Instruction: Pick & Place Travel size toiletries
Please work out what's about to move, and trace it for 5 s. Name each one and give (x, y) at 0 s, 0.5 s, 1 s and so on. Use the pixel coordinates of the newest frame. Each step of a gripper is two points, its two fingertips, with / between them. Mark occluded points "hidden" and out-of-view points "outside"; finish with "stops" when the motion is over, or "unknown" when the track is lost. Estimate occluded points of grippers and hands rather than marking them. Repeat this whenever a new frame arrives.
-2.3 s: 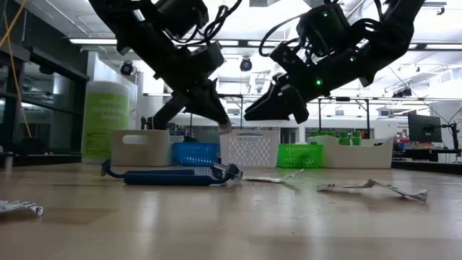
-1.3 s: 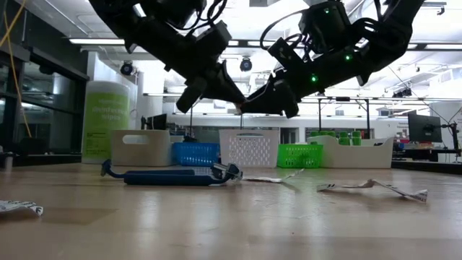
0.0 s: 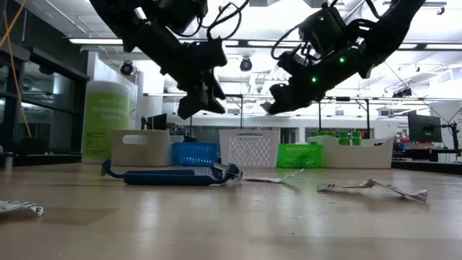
small white sachet: (266, 107) (289, 125) (300, 143) (303, 158) stops
white sachet with black print: (14, 208) (14, 208) (14, 208) (14, 208) (14, 208) (14, 208) (16, 209) (19, 213) (23, 216) (22, 219) (51, 206)
robot's left gripper: (224, 99)/(224, 112) (211, 117)/(211, 127) (213, 118)/(213, 128) (198, 115)/(198, 123) (170, 112)/(160, 115) (121, 107)/(79, 100) (81, 116)/outside (17, 169)/outside (6, 202)/outside outside outside
robot's right gripper: (269, 112)/(269, 112) (298, 131)/(298, 131) (297, 134)/(305, 136) (294, 134)/(306, 136) (290, 120)/(298, 123) (303, 120)/(309, 123) (317, 111)/(321, 116) (320, 108)/(323, 114) stops

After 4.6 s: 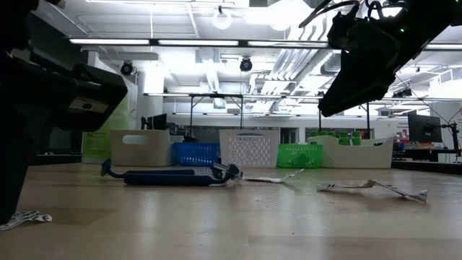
white sachet with black print: (21, 219) (59, 203) (152, 156) (199, 135) (205, 136) (207, 139) (209, 142) (244, 126) (252, 118) (259, 114) (265, 110)
robot's left gripper: outside outside (170, 144)/(170, 144) (214, 125)/(214, 125) (210, 133)/(210, 133) (205, 138)/(205, 138) (217, 138)/(217, 138) (244, 123)/(244, 123) (255, 114)/(255, 114) (257, 114)/(257, 114) (253, 111)/(255, 116)
robot's right gripper: (320, 109)/(324, 114) (320, 109)/(323, 114) (308, 118)/(308, 119) (270, 118)/(271, 116) (263, 134)/(265, 130) (259, 132)/(260, 128) (251, 121)/(250, 118) (248, 117)/(250, 114) (249, 120)/(251, 117) (254, 126)/(254, 125) (260, 130)/(260, 130)

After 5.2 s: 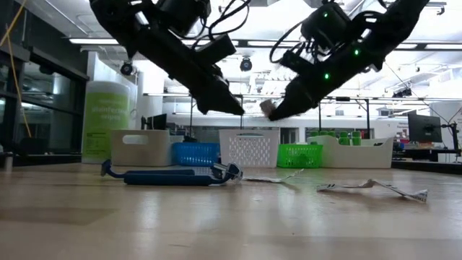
white sachet with black print: (268, 108) (291, 105) (293, 121) (295, 134) (296, 143) (297, 152) (297, 157) stops
robot's left gripper: (240, 106)/(244, 113) (218, 104)/(221, 111) (213, 106)/(217, 113) (199, 108)/(204, 113) (198, 106)/(202, 110) (194, 110)/(199, 114) (182, 113)/(186, 115) (182, 111)/(185, 110) stops
robot's right gripper: (269, 120)/(269, 120) (294, 114)/(294, 114) (298, 127)/(298, 127) (298, 140)/(299, 140) (299, 139)/(306, 140) (297, 109)/(303, 112) (313, 97)/(309, 102) (349, 132)/(333, 128) (341, 164)/(321, 150) (308, 181)/(293, 164) (309, 187)/(293, 171)

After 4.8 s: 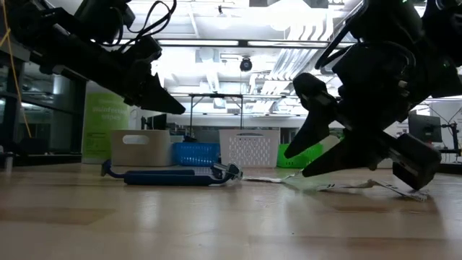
thin white sachet: (273, 178) (273, 178) (273, 178) (272, 177) (270, 176) (269, 175) (289, 141) (297, 103) (297, 126) (300, 141) (301, 152)
robot's right gripper: (310, 186)/(294, 170) (307, 188)/(292, 171) (311, 192)/(294, 175) (312, 194)/(293, 179) (302, 189)/(285, 175) (294, 183)/(293, 182) (292, 141)/(292, 141) (303, 101)/(303, 101) (302, 120)/(302, 120) (302, 134)/(302, 133) (304, 126)/(302, 115)

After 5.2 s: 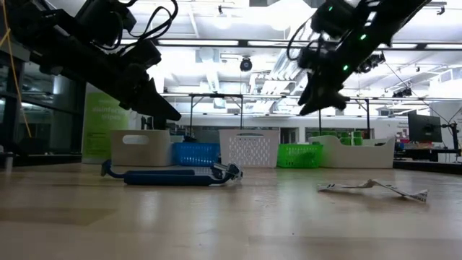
creased white printed sachet: (373, 188) (373, 188) (373, 188) (373, 188) (373, 188) (373, 188) (373, 191) (355, 177) (320, 146) (295, 120) (291, 142)
robot's left gripper: (179, 119)/(180, 118) (179, 118)/(180, 118) (182, 96)/(182, 96) (183, 89)/(184, 88) (184, 89)/(184, 85) (182, 93)/(182, 89) (181, 96)/(180, 93) (179, 99)/(179, 96) stops
robot's right gripper: (301, 115)/(300, 105) (330, 112)/(319, 111) (380, 121)/(353, 119) (402, 130)/(360, 120) (404, 171)/(356, 160) (387, 173)/(346, 165) (391, 196)/(355, 188) (373, 200)/(372, 200) (317, 126)/(316, 126) (297, 116)/(297, 116) (294, 132)/(293, 129)

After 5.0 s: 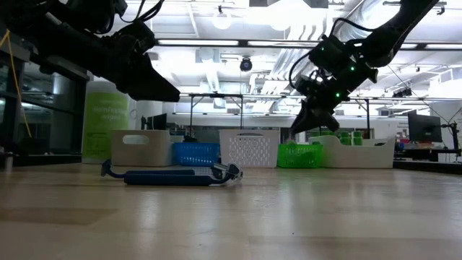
creased white printed sachet: (291, 142) (292, 156) stops
robot's left gripper: (179, 100)/(179, 95) (183, 94)/(186, 87) (165, 106)/(171, 99) (151, 120)/(160, 113) (131, 150)/(139, 147) (114, 175)/(118, 178) (107, 180)/(109, 184) (103, 181)/(103, 184) (100, 183)/(100, 183) (110, 178)/(110, 178) (128, 162)/(128, 164)
robot's right gripper: (294, 132)/(293, 129) (297, 120)/(299, 116) (305, 93)/(304, 94) (309, 97)/(308, 98) stops

